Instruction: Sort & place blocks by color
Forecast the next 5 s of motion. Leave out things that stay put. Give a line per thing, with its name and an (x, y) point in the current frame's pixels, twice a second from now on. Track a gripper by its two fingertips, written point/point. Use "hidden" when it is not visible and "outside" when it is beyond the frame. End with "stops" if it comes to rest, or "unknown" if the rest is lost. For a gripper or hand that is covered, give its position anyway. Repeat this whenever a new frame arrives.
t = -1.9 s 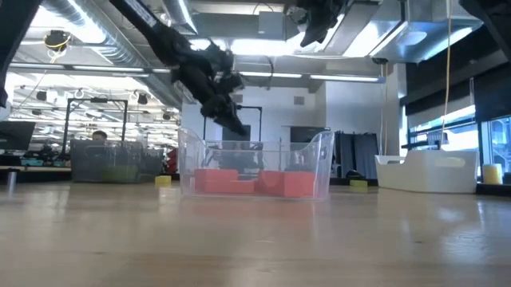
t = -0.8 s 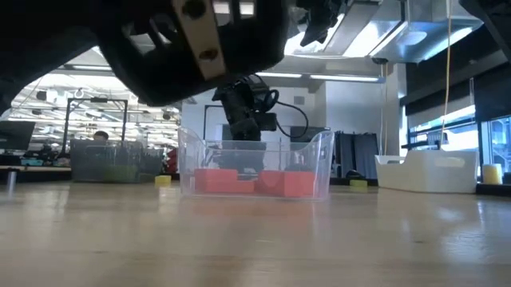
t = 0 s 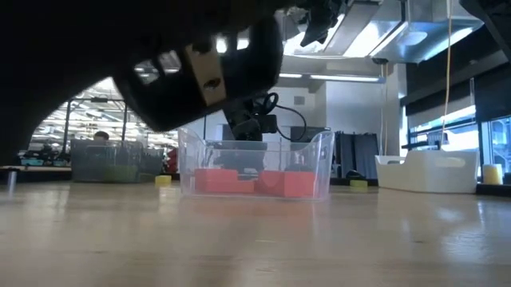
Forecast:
robot's left gripper: (263, 170)/(263, 170) (262, 169)/(262, 169) (264, 166)/(264, 166) (259, 170)/(259, 170) (264, 169)/(264, 169) (256, 155)/(256, 155) (257, 172)/(257, 172) (259, 173)/(259, 173) (254, 179)/(254, 179) (263, 169)/(263, 169) (263, 169)/(263, 169)

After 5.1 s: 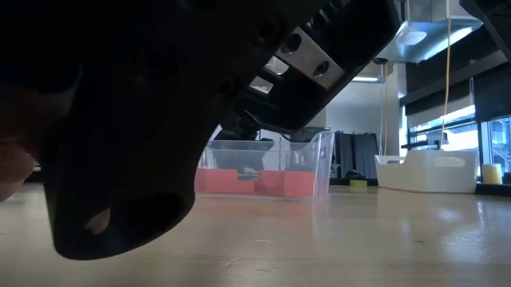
robot's left gripper: (263, 170)/(263, 170) (253, 175)/(253, 175) (248, 142)/(248, 142) (238, 132)/(238, 132) (238, 132)/(238, 132) (238, 132)/(238, 132) (236, 134)/(236, 134) (235, 136)/(235, 136) (232, 137)/(232, 137) (223, 120)/(223, 120) (223, 117)/(223, 117)
robot's right gripper: (304, 48)/(304, 48) (305, 52)/(305, 52) (286, 100)/(286, 100) (276, 155)/(276, 155) (276, 182)/(276, 182) (273, 184)/(273, 184) (266, 182)/(266, 182) (261, 152)/(261, 152) (252, 146)/(252, 146) (263, 139)/(263, 139) (292, 91)/(292, 91)

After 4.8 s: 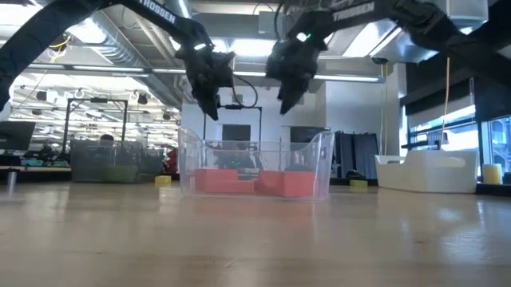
robot's left gripper: (217, 118)/(217, 118) (244, 123)/(244, 123) (247, 126)/(247, 126) (248, 126)/(248, 126) (245, 127)/(245, 127) (245, 153)/(249, 148) (254, 172)/(253, 171) (255, 176)/(254, 175) (254, 185)/(253, 183) (254, 185)/(254, 184) (251, 176)/(250, 174)
robot's right gripper: (283, 113)/(283, 113) (307, 74)/(307, 74) (315, 73)/(315, 73) (304, 70)/(304, 70) (295, 67)/(295, 67) stops

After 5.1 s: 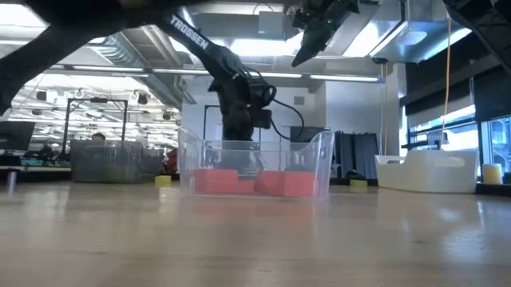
green block: hidden (230, 141) (186, 117) (148, 108) (129, 128) (128, 137) (127, 140) (128, 141) (130, 143) hidden hidden
robot's left gripper: (248, 169)/(248, 167) (228, 143)/(229, 141) (182, 116)/(186, 115) (144, 104)/(150, 105) (122, 129)/(129, 130) (121, 137)/(127, 139) (125, 138)/(131, 141) (126, 139)/(132, 141) (130, 140)/(136, 142) (132, 142)/(139, 143) (186, 145)/(195, 142)
robot's right gripper: (293, 66)/(293, 66) (294, 65)/(294, 65) (296, 49)/(296, 50) (301, 39)/(300, 39) stops

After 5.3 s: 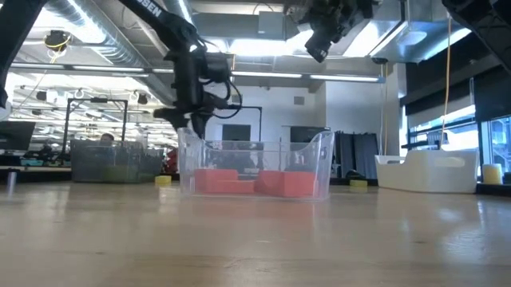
yellow block: (163, 181) (163, 181) (162, 181) (167, 181) (187, 181) (181, 181) (176, 182) stops
gray translucent bin: (117, 161) (117, 161) (114, 161) (113, 161) (113, 161) (113, 161) (113, 161) (112, 161) (121, 160) (140, 160) (143, 162)
robot's left gripper: (191, 146)/(201, 144) (173, 162)/(184, 164) (160, 173)/(170, 176) (161, 182)/(171, 185) (184, 184)/(194, 184) (185, 166)/(197, 167) (170, 170)/(183, 172) (171, 177)/(185, 179) (167, 179)/(181, 181) (168, 181)/(181, 182) (185, 170)/(198, 172)

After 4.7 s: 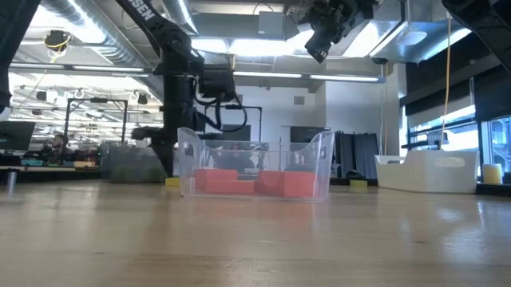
yellow block: (175, 182) (175, 182) (175, 182) (175, 182) (175, 182) (175, 182) (172, 182) (189, 167) (210, 148) (231, 129) (237, 103)
gray translucent bin: (143, 162) (143, 162) (141, 162) (130, 163) stops
robot's left gripper: (171, 177)/(184, 179) (188, 166)/(198, 170) (183, 172)/(192, 176) (172, 172)/(181, 177) (182, 162)/(194, 163) (171, 169)/(182, 173) (167, 180)/(179, 185) (166, 188)/(174, 191) (184, 174)/(191, 176) (222, 134)/(227, 134) (248, 99)/(252, 96)

